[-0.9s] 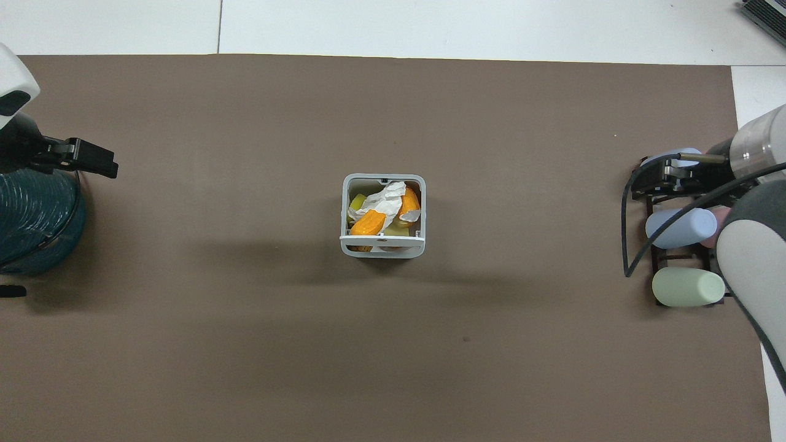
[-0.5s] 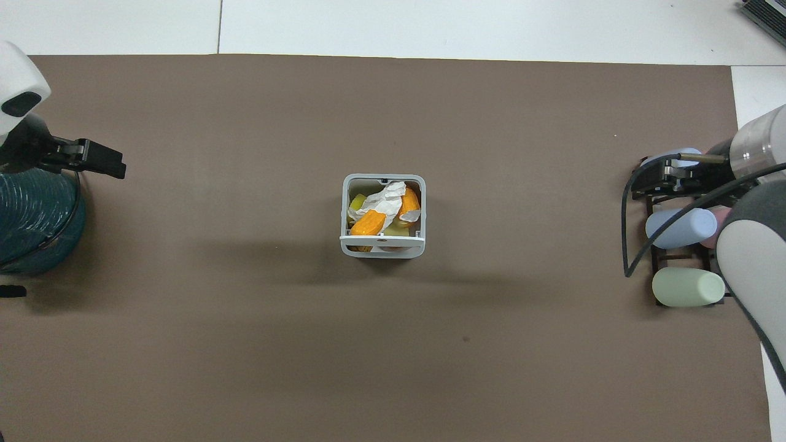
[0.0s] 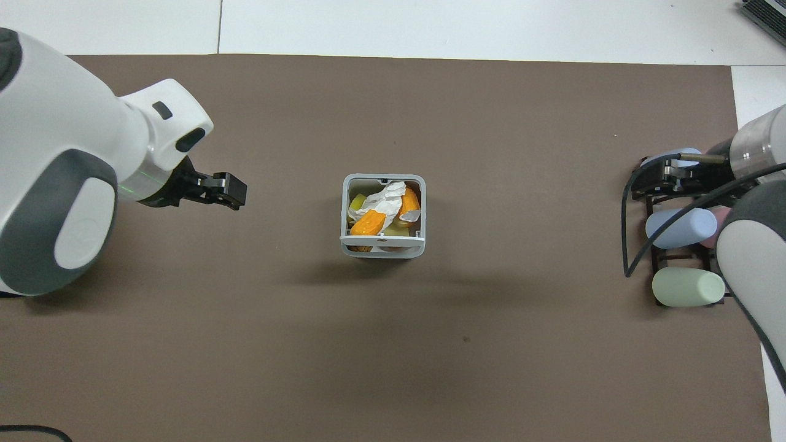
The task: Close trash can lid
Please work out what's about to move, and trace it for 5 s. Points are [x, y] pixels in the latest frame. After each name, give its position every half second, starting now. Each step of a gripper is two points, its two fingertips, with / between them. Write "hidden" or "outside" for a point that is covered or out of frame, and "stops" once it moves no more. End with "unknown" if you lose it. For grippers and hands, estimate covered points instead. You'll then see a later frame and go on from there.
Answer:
white trash can lid: [383, 243] [383, 243] [383, 243] [383, 243] [383, 240] [383, 221] [383, 216] stops
robot's left gripper: [237, 202]/[182, 198] [275, 236]/[244, 235] [298, 263]/[287, 264] [362, 281]/[360, 281] [378, 247]/[377, 247] [375, 203]/[374, 203] [379, 188]/[378, 188] [383, 180]/[383, 180] [383, 180]/[383, 180] [315, 159]/[315, 160] [168, 163]/[167, 163]

